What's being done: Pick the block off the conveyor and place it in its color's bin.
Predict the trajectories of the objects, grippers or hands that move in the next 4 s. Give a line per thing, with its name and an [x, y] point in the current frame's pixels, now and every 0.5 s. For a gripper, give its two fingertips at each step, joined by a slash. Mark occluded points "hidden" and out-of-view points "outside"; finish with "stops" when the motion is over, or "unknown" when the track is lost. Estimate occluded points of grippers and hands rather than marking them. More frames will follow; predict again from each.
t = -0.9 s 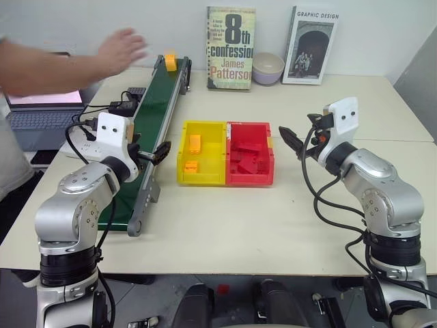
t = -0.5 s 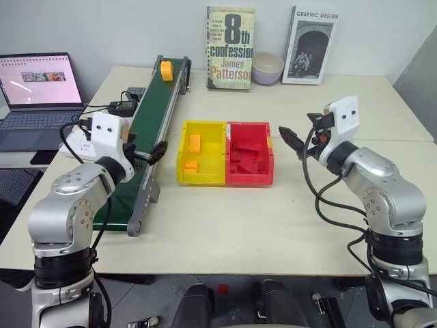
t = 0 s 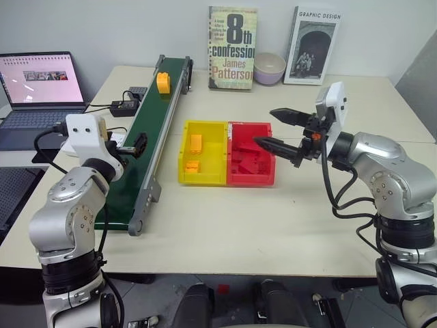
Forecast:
yellow-orange toy block: [163, 83] [157, 98] [150, 114] [141, 133] [132, 151] [137, 131] [161, 133] [188, 141] [205, 146]
left gripper: [144, 134]/[110, 133] [143, 137]/[109, 136] [149, 139]/[115, 138] [156, 141]/[123, 139] [145, 148]/[123, 146] [150, 127]/[129, 126] [160, 128]/[140, 120] [170, 135]/[150, 119] [176, 140]/[156, 118]
right gripper: [253, 139]/[270, 112] [244, 152]/[257, 120] [240, 161]/[251, 126] [240, 168]/[248, 131] [241, 160]/[251, 123] [243, 152]/[255, 117] [250, 156]/[264, 122] [259, 161]/[274, 129] [264, 165]/[281, 134]

